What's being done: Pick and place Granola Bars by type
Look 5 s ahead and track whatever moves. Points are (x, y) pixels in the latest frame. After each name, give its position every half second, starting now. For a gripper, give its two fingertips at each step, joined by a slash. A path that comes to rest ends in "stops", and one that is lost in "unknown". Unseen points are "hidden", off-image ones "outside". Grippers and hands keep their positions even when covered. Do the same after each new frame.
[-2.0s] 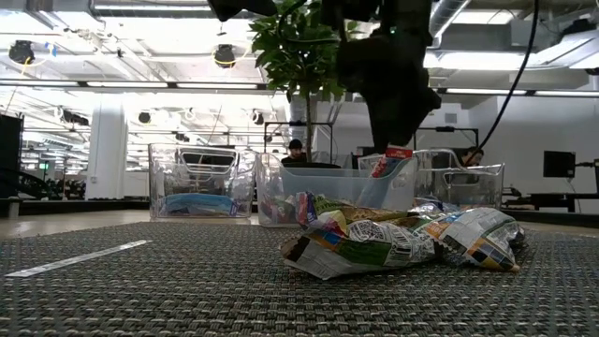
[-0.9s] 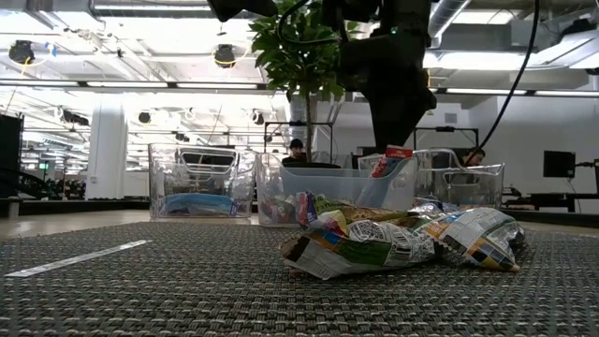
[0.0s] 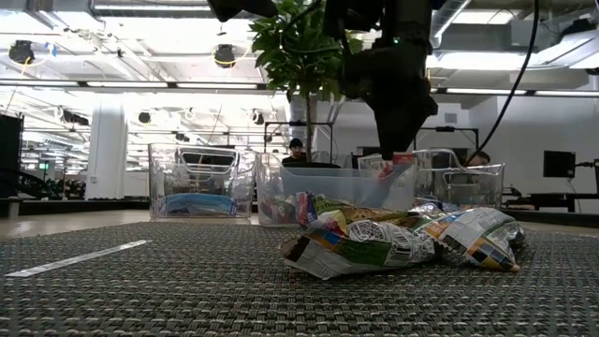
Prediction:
red and white granola bar: (389, 179) (391, 181) (394, 182) (396, 190) (398, 199) stops
clear plastic bin: (433, 186) (433, 186) (433, 186) (438, 186) (444, 186) stops
robot's left gripper: (276, 13)/outside outside (171, 11)/outside (162, 20)/outside (161, 24)/outside (160, 25)/outside (158, 29)/outside (160, 31)/outside (160, 31)/outside (162, 34)/(159, 1) (163, 36)/(160, 3)
robot's right gripper: (396, 157)/(401, 160) (391, 162)/(397, 164) (385, 164)/(392, 166) (394, 176)/(402, 178) (378, 199)/(384, 200) (334, 145)/(341, 148) (317, 75)/(321, 82) (375, 7)/(373, 19) (467, 15)/(458, 29) (496, 43)/(486, 57) (478, 30)/(469, 43)

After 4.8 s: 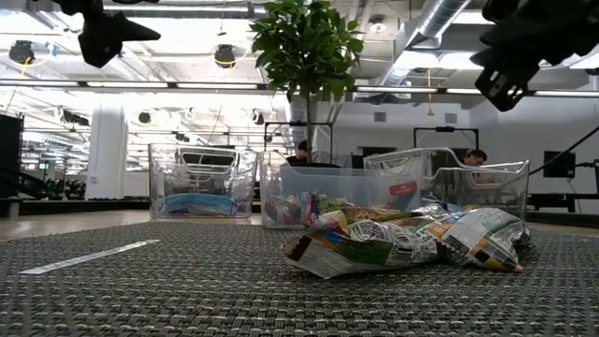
robot's left gripper: (162, 35)/(160, 2) (162, 36)/(158, 4) (137, 57)/(121, 27) (134, 41)/(107, 10) (135, 35)/(104, 5) (103, 46)/(52, 10) (111, 52)/(66, 19) stops
robot's right gripper: (483, 46)/(475, 59) (497, 12)/(484, 25) (504, 8)/(489, 22) outside/(485, 7) outside/(485, 7) outside/(485, 7) outside/(487, 7) outside/(518, 8) outside outside outside

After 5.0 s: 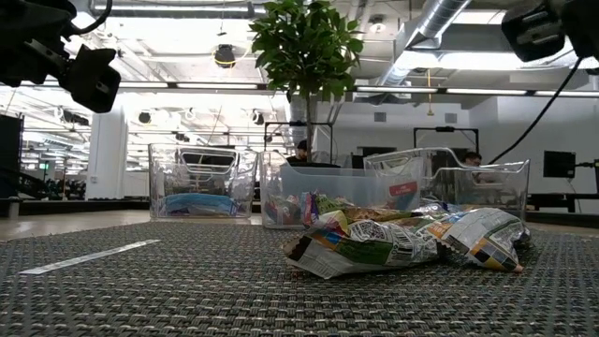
blue granola bar: hidden hidden hidden hidden hidden (537, 15) hidden (388, 27) (384, 79) (407, 105) (444, 137)
robot's right gripper: outside outside outside outside outside outside outside (379, 34)/(379, 36) (384, 81)/(384, 82) (406, 108)/(407, 108) (445, 136)/(446, 136)

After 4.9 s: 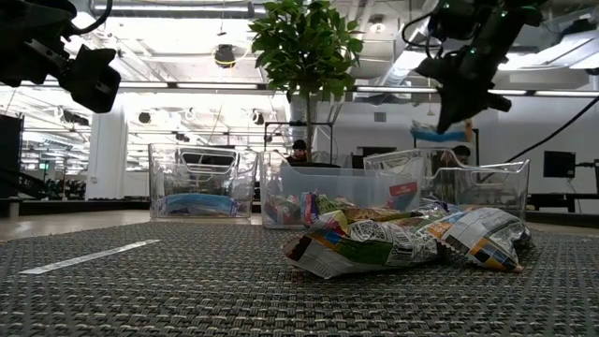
blue granola bar: (442, 133) (451, 153) (452, 186) (453, 203) (454, 207) stops
robot's right gripper: (442, 133)/(443, 134) (449, 149)/(450, 149) (447, 181)/(448, 181) (444, 190)/(450, 191) (432, 166)/(441, 169) (405, 97)/(411, 106) (413, 38)/(415, 52) outside/(445, 10) outside (538, 39)/(497, 53) (552, 167)/(493, 164)

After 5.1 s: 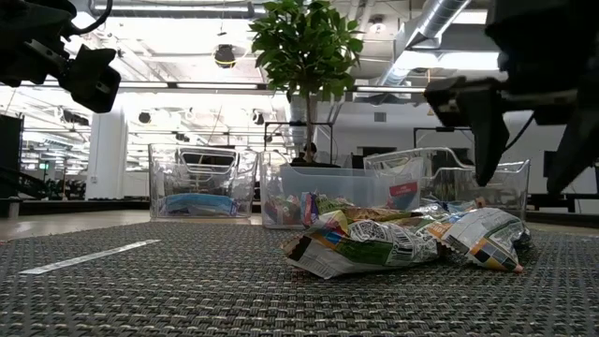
white and orange granola bar: (479, 239) (479, 239) (476, 238) (472, 170) (426, 49) (391, 20) (362, 17) (389, 63) (415, 109) (438, 139) (452, 153)
robot's right gripper: (550, 181)/(492, 177) (546, 232)/(490, 222) (529, 237)/(497, 231) (515, 195)/(500, 194) (437, 47)/(429, 51) outside (365, 22)/(364, 26) (383, 93)/(384, 96) (415, 128)/(418, 130) (445, 139)/(449, 140) (455, 154)/(458, 155)

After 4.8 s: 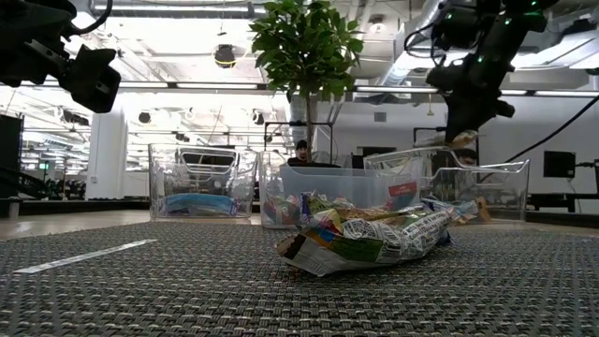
white and orange granola bar: (448, 141) (459, 172) (469, 202) (473, 211) stops
robot's right gripper: (450, 142)/(453, 143) (460, 172)/(463, 172) (459, 186)/(463, 186) (453, 179)/(461, 180) (408, 121)/(416, 129) (383, 17)/(385, 35) outside/(399, 18) (442, 35)/(412, 53) (463, 70)/(417, 80) (511, 140)/(452, 138) (484, 144)/(428, 138)

